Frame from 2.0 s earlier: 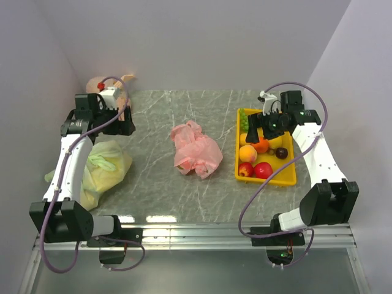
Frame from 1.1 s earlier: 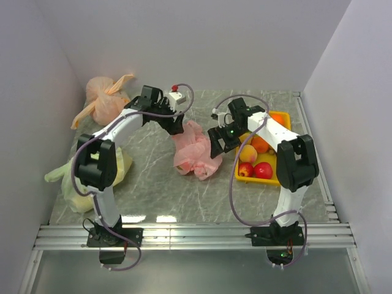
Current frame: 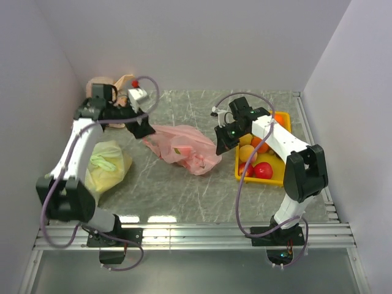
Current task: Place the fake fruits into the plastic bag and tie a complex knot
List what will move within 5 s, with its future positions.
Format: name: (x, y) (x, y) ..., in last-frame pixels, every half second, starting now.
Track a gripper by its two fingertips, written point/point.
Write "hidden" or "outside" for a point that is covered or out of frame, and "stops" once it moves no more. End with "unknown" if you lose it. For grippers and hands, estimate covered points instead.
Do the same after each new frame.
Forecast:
pink plastic bag: (183, 148) (185, 146) (177, 138) (172, 131) (174, 130) (182, 126) (192, 130) (183, 143) (176, 144) (176, 139) (174, 142)
robot's left gripper: (146, 116)/(156, 132) (170, 143)/(177, 152) (157, 134)/(157, 134) (158, 116)/(158, 116) (159, 116)/(159, 116) (156, 115)/(156, 115) (129, 105)/(130, 105) (129, 121)/(142, 132) (153, 134)/(161, 154) (161, 140)/(171, 157) (173, 147)/(184, 162)
robot's right gripper: (217, 154)/(217, 154) (212, 153)/(212, 153) (207, 145)/(207, 145) (217, 158)/(230, 148) (210, 133)/(222, 123) (210, 121)/(210, 121) (232, 134)/(232, 134) (215, 138)/(215, 138) (199, 124)/(199, 124) (199, 119)/(207, 117) (184, 111)/(191, 109)

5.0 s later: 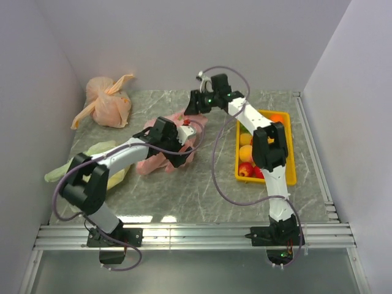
pink plastic bag: (173, 142) (173, 153) (174, 154) (173, 153) (171, 154) (168, 155) (170, 157) (174, 152) (172, 145) stops
robot's left gripper: (174, 147)/(185, 162) (184, 167)/(184, 167) (191, 164)/(189, 174) (146, 136)/(161, 148) (144, 152)/(156, 159) (147, 156)/(157, 161) (151, 161)/(153, 162) (142, 178)/(144, 181) (151, 145)/(162, 162) (140, 154)/(152, 173) (136, 144)/(152, 162)
robot's right gripper: (184, 115)/(191, 114) (185, 135)/(193, 134) (185, 136)/(194, 134) (185, 123)/(195, 117) (192, 157)/(203, 157) (185, 155)/(194, 159) (188, 163)/(188, 163) (208, 138)/(208, 138) (196, 145)/(196, 145) (204, 138)/(204, 138) (202, 143)/(202, 143)

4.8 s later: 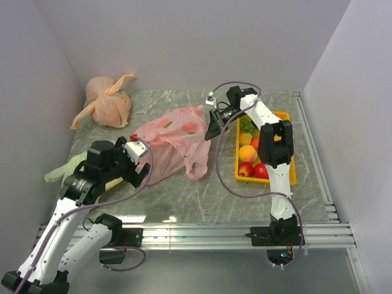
pink plastic bag: (173, 144) (167, 153) (168, 155) (169, 157) (176, 155) (181, 155) (182, 148) (184, 145) stops
robot's left gripper: (133, 154)/(149, 171) (148, 132)/(155, 153) (161, 140)/(161, 141) (162, 139)/(162, 139) (170, 139)/(170, 139) (178, 140)/(178, 140) (173, 146)/(173, 146) (169, 138)/(169, 138) stops
robot's right gripper: (205, 140)/(205, 140) (199, 145)/(199, 145) (195, 145)/(196, 145) (219, 120)/(228, 114) (205, 157)/(210, 135) (187, 141)/(191, 129) (199, 116)/(199, 116) (202, 117)/(210, 115) (243, 132)/(254, 129) (243, 155)/(259, 155) (241, 154)/(255, 156)

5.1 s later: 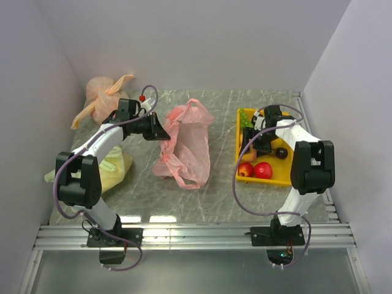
pink plastic bag: (186, 144) (188, 143) (191, 142) (188, 151) (188, 154) (187, 154) (191, 151) stops
yellow-orange peach: (248, 153) (231, 131) (196, 138) (184, 145) hidden hidden (183, 150) stops
orange: (260, 145) (260, 146) hidden hidden hidden hidden (257, 154) hidden (257, 154) (257, 154) hidden
robot's left gripper: (170, 138)/(170, 138) (174, 137)/(174, 137) (179, 137)/(179, 137) (176, 142)/(176, 142) (169, 148)/(169, 148) (173, 148)/(173, 148) (174, 147)/(174, 147) (175, 145)/(175, 145) (175, 142)/(175, 142) (174, 143)/(174, 143) (174, 145)/(174, 145)
robot's right gripper: (241, 154)/(255, 156) (222, 136)/(233, 130) (188, 145)/(197, 133) (193, 170)/(202, 155) (203, 173)/(210, 155) (191, 154)/(198, 135) (196, 143)/(205, 125) (195, 162)/(197, 144) (214, 153)/(222, 135) (248, 167)/(265, 158) (252, 174)/(269, 170)

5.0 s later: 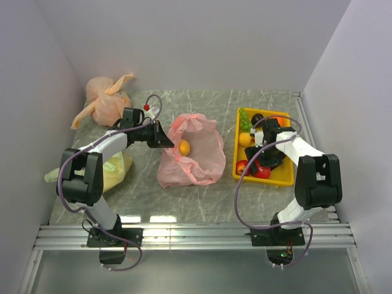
red apple: (261, 170) (229, 144) hidden hidden hidden hidden hidden hidden hidden hidden hidden
small red-yellow apple: (243, 168) (243, 168) (243, 168) (243, 168) (244, 167) (248, 167) (225, 134) hidden hidden hidden hidden
orange: hidden (255, 154) (255, 154) (255, 154) hidden hidden (255, 154) (255, 154) (255, 154) (254, 154) (228, 145)
robot's right gripper: (253, 174)/(269, 170) (234, 133)/(248, 126) (196, 152)/(207, 139) (233, 150)/(247, 142) (239, 168)/(255, 162) (242, 168)/(254, 165) (219, 139)/(228, 131) (222, 139)/(237, 130) (248, 156)/(265, 151) (248, 157)/(262, 154) (223, 159)/(232, 150)

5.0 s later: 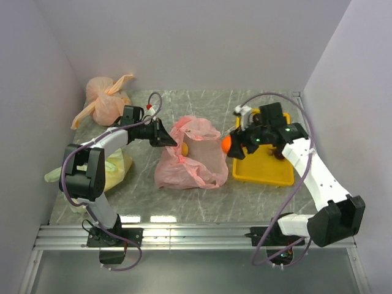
orange: (230, 145) (203, 146) (192, 146) stops
green grape bunch: hidden hidden hidden (247, 123) (247, 123) (248, 124) (250, 131) (232, 146) (210, 144) hidden hidden
round yellow citrus fruit: hidden (245, 140) (245, 140) (245, 140) (245, 140) (245, 140) (245, 145) (246, 156) (247, 161) stops
tiny red-orange fruit: hidden hidden hidden (255, 139) (255, 139) (255, 139) (259, 145) (260, 147) (260, 147) hidden (260, 147)
robot's right gripper: (228, 154)/(238, 146) (198, 148)/(209, 139) (212, 159)/(221, 147) (238, 127)/(250, 121) (244, 114)/(253, 111) (241, 123)/(248, 120) (245, 127)/(245, 127) (238, 131)/(238, 131) (207, 148)/(207, 148) (195, 161)/(201, 147) (230, 124)/(241, 113)

